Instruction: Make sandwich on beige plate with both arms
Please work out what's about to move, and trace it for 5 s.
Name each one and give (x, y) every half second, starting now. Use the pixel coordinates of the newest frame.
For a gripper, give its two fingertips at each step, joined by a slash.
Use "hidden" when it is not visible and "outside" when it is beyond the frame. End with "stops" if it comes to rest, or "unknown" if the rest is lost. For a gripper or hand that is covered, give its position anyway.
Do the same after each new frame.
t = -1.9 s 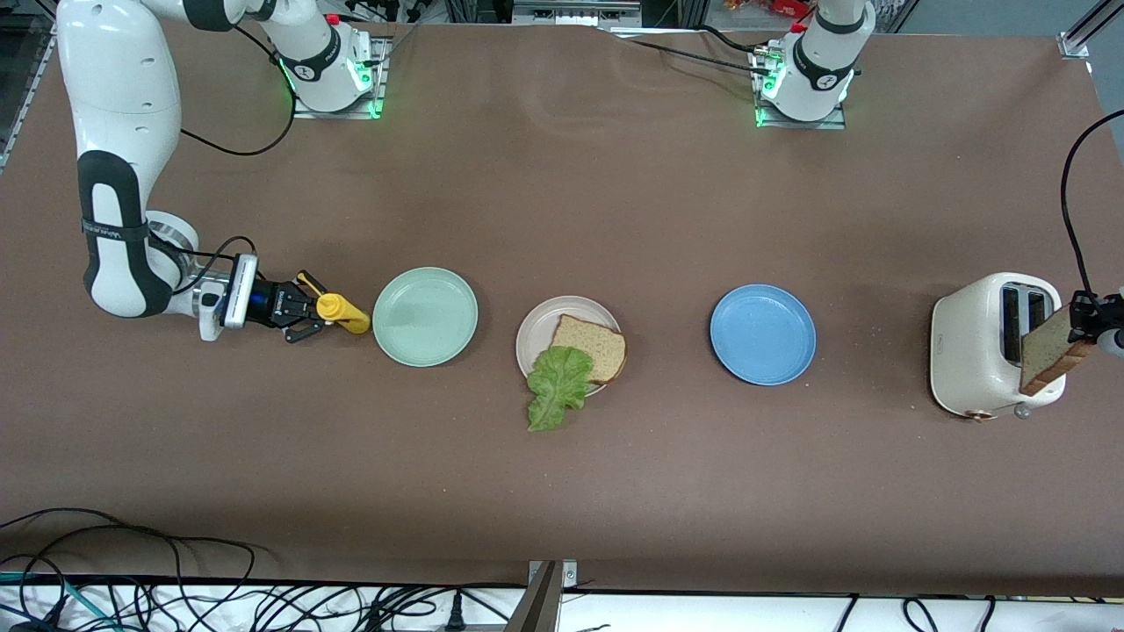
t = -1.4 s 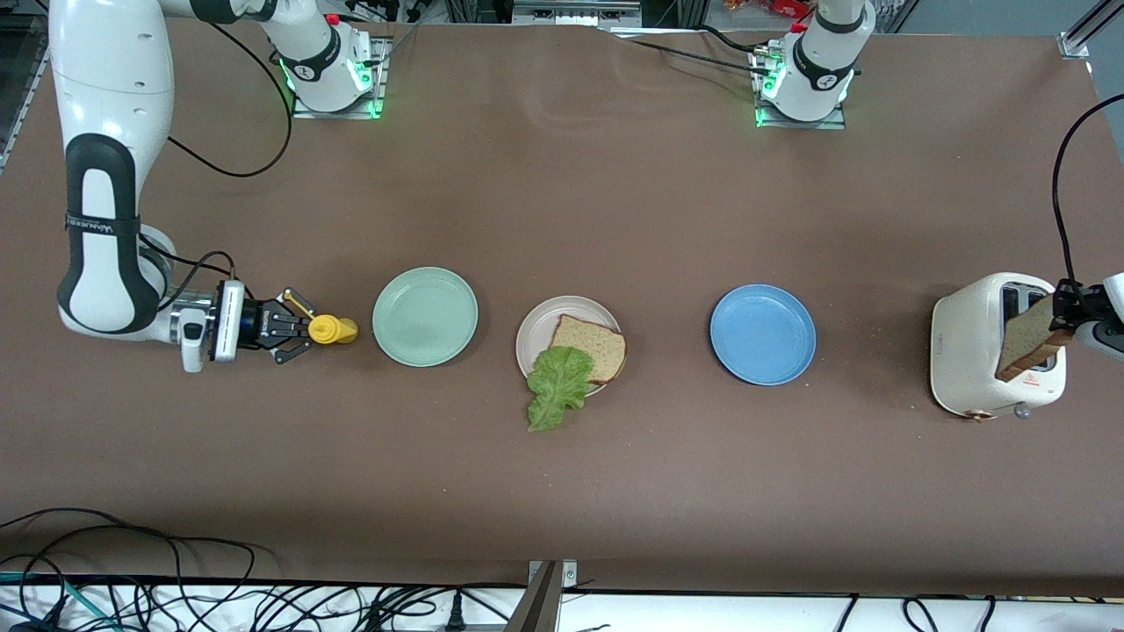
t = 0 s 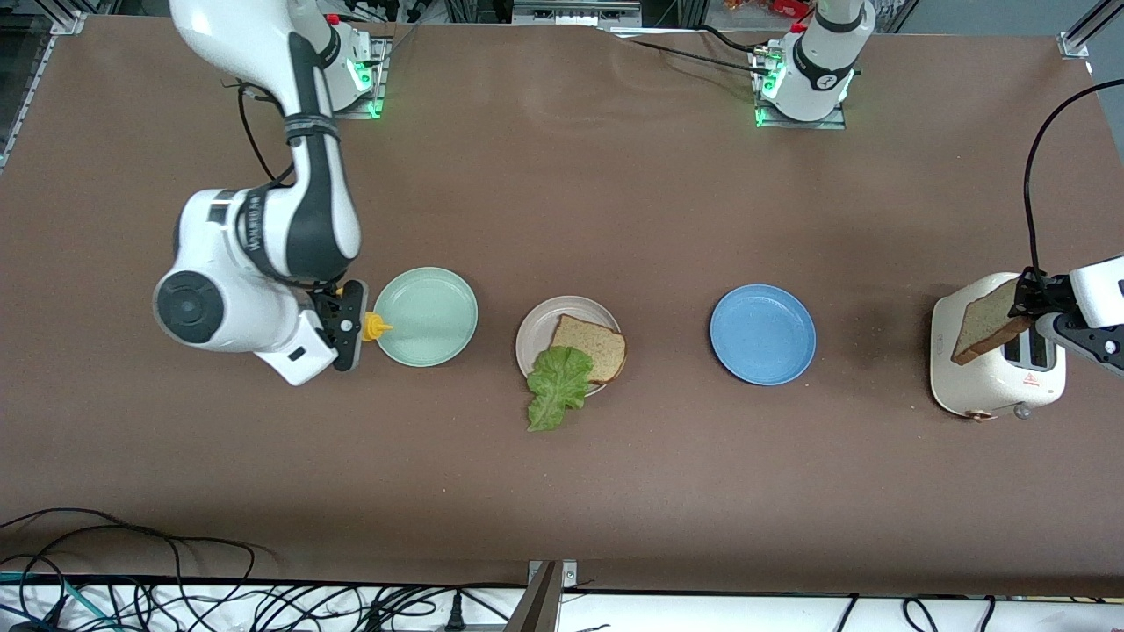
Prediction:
yellow mustard bottle: (369, 325) (362, 319) (355, 315) (349, 314) (365, 315) (388, 317) (412, 321) (406, 320) (382, 348) (362, 363) (316, 355)
bread slice with dark crust: (989, 321) (987, 320) (981, 320) (978, 320) (977, 320) (976, 320) (972, 320) (970, 318) (958, 315) (917, 305) (886, 300)
robot's left gripper: (1014, 311)/(1020, 314) (1010, 310)/(1016, 313) (1006, 310)/(1011, 313) (1004, 310)/(1009, 313) (1004, 310)/(1009, 313) (1001, 310)/(1007, 313) (999, 310)/(1004, 313) (996, 309)/(1001, 312) (986, 306)/(992, 309) (935, 299)/(940, 302) (902, 294)/(907, 297)
robot's right gripper: (341, 326)/(341, 324) (373, 315)/(373, 313) (385, 311)/(385, 309) (371, 316)/(371, 313) (386, 316)/(387, 314) (394, 326)/(395, 324) (419, 328)/(420, 326) (416, 326)/(417, 324) (361, 348)/(362, 346) (340, 356)/(341, 354) (310, 354)/(311, 352)

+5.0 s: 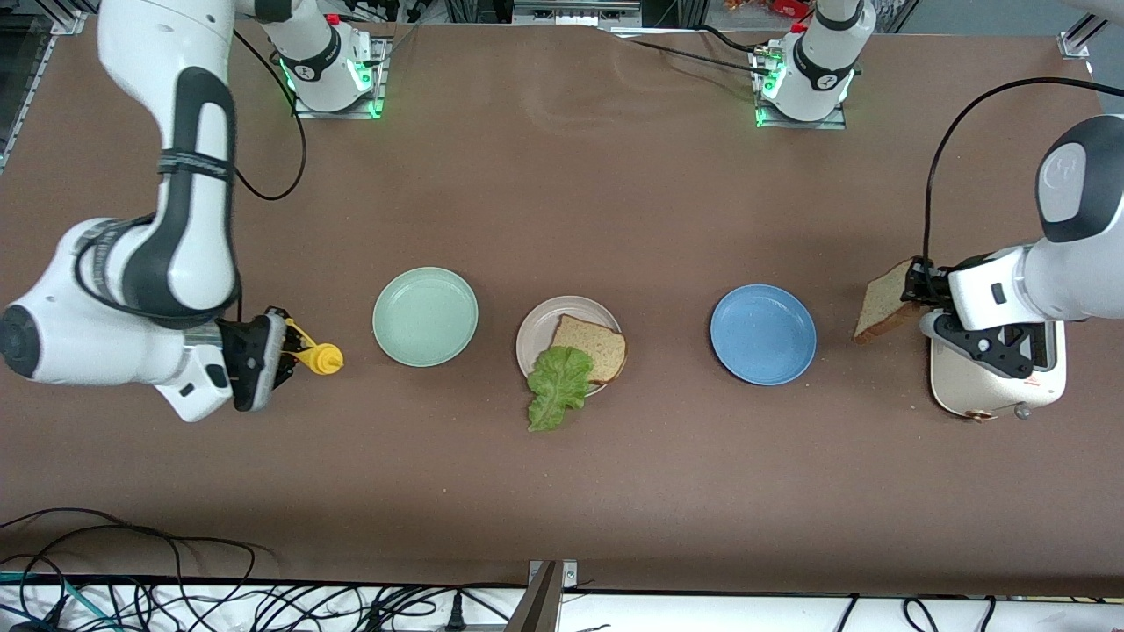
yellow mustard bottle: (318, 356) (285, 337) (294, 317) (315, 307) stops
bread slice with dark crust: (889, 300) (845, 295) (835, 295) (822, 293) (819, 295) (808, 294) (780, 293) (722, 293) (663, 294) (599, 321) (564, 334)
robot's left gripper: (905, 295)/(910, 297) (859, 292)/(864, 295) (851, 292)/(855, 294) (838, 291)/(843, 294) (835, 292)/(840, 295) (833, 292)/(838, 295) (813, 291)/(818, 294) (751, 284)/(755, 286) (678, 295)/(681, 296) (609, 322)/(613, 321) (575, 338)/(578, 337)
robot's right gripper: (312, 355)/(313, 352) (292, 343)/(292, 340) (306, 322)/(306, 320) (325, 313)/(325, 311) (331, 316)/(332, 311) (311, 339)/(319, 300) (244, 344)/(254, 296) (194, 351)/(202, 300) (168, 361)/(179, 308) (175, 358)/(190, 307) (166, 343)/(192, 294)

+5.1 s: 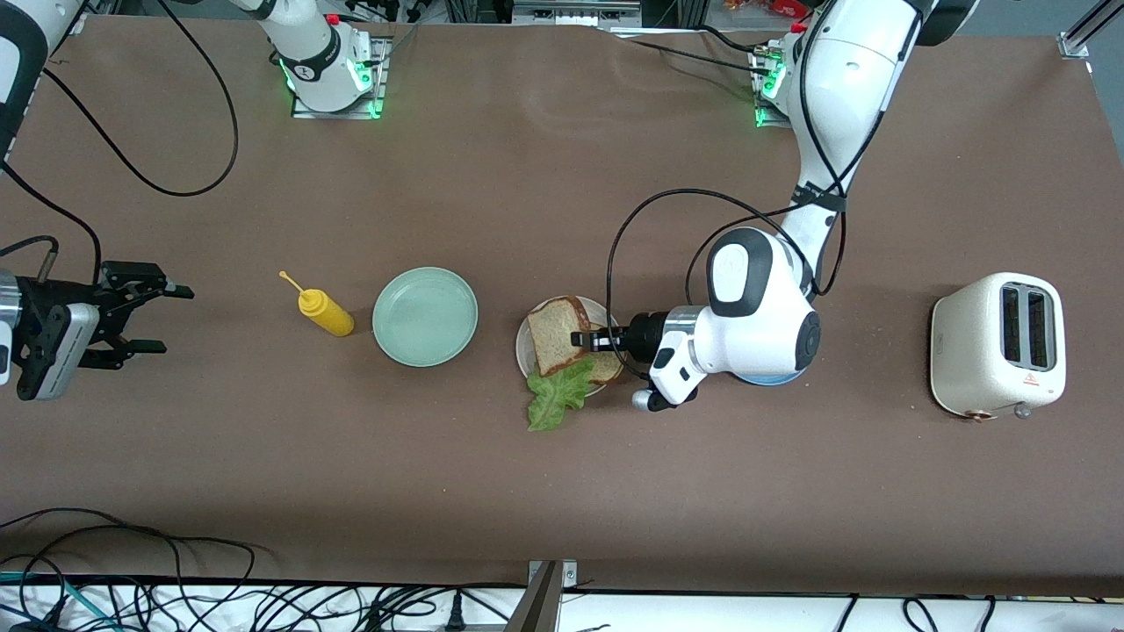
robot's left gripper: (573, 337)/(577, 337) (568, 341)/(572, 341) (566, 343)/(571, 342) (569, 353)/(597, 350) (592, 371)/(624, 366) (639, 379)/(676, 378) (708, 364)/(752, 368) (772, 357)/(822, 362) (835, 351)/(891, 355) (883, 314)/(946, 316) (932, 273)/(1001, 273)
robot's right gripper: (165, 344)/(191, 294) (163, 344)/(190, 295) (155, 342)/(183, 294) (135, 336)/(167, 290) (109, 309)/(164, 274) (105, 280)/(169, 265) (60, 245)/(128, 237) (80, 236)/(147, 234) stops

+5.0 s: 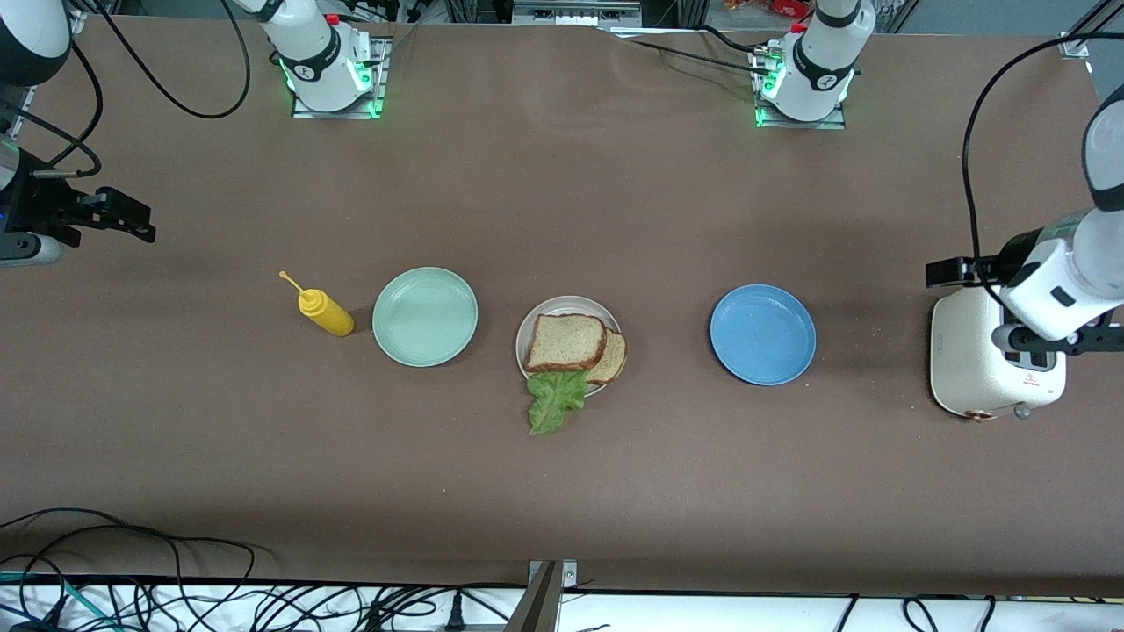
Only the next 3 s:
robot's left gripper: (930, 276)/(999, 276) (947, 236)/(1018, 235) (934, 233)/(1003, 232) (935, 222)/(1003, 222) (954, 219)/(1026, 219) (955, 218)/(1028, 219) (948, 224)/(1019, 225)

